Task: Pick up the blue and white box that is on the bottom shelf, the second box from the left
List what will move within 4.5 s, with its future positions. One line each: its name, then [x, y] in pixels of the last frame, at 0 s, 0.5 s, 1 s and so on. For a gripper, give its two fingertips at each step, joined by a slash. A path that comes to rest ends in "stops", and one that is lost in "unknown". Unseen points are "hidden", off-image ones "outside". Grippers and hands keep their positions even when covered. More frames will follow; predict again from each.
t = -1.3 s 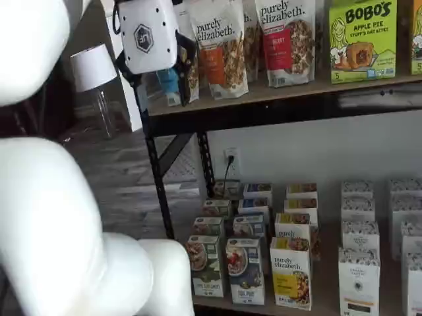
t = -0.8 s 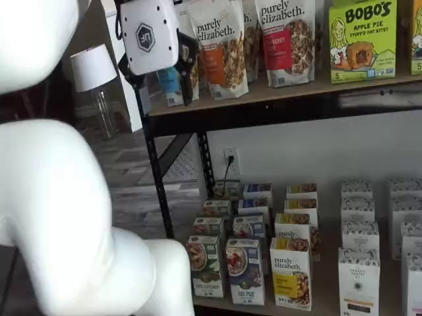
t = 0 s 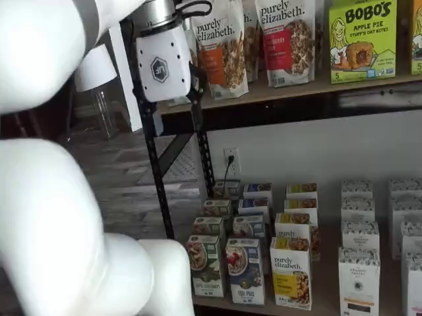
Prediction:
gripper: [161, 130]/[197, 126] [168, 155]/[203, 152] [175, 177]/[208, 174] [177, 194]/[209, 193] [181, 210]/[211, 210] [189, 219]/[218, 219] [194, 226]/[222, 225] [197, 231]/[224, 231] [206, 235]/[232, 234] [212, 237]/[237, 237]

